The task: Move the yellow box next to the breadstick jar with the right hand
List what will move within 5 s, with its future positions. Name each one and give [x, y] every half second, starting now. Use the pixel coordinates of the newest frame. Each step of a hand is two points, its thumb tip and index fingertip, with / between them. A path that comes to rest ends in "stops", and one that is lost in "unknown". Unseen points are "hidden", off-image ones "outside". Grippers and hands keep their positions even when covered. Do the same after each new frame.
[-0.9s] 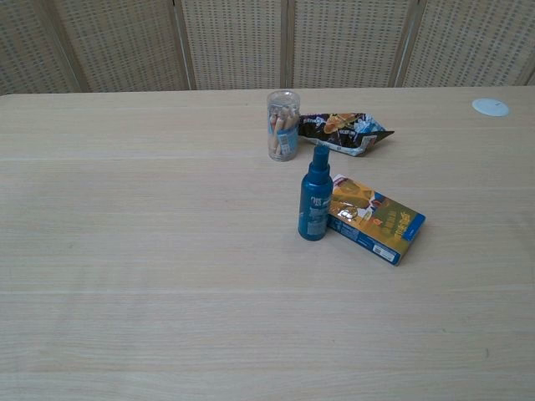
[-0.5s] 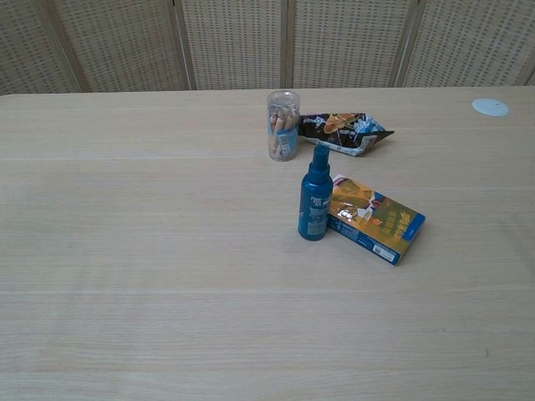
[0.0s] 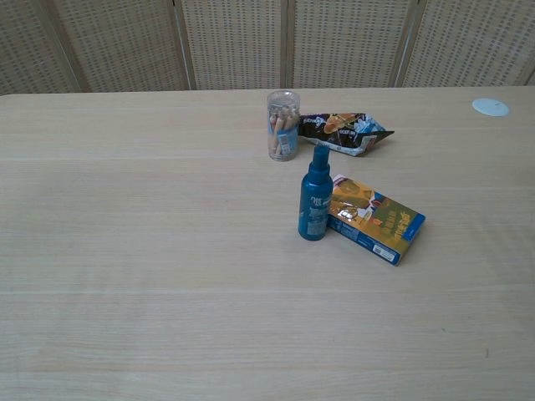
yellow and blue box: [371, 217] [371, 217] [371, 217] [371, 217] [371, 217] [371, 217] [370, 207] [372, 200] stops
right robot hand: outside [513, 200]/[477, 105] [451, 216]/[431, 129] [425, 236]/[409, 154] [392, 246]/[382, 166] [373, 251]/[365, 175] [375, 228]/[367, 155] [387, 220]/[375, 148] [380, 233]/[366, 165] [380, 227]/[359, 155] [375, 221]/[358, 150]

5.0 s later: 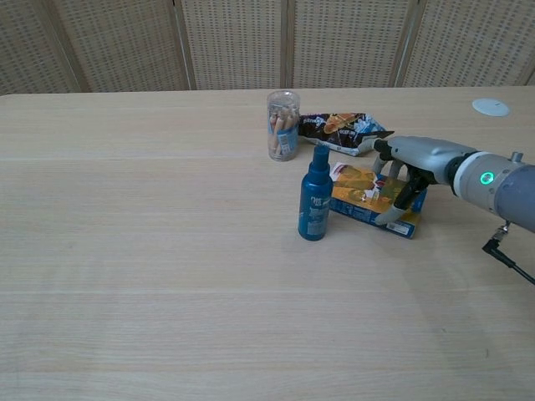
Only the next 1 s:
yellow and blue box: [375, 199] [378, 159] [373, 68]
right robot hand: [375, 221]/[358, 150] [380, 181]/[366, 113] [375, 89]/[364, 39]

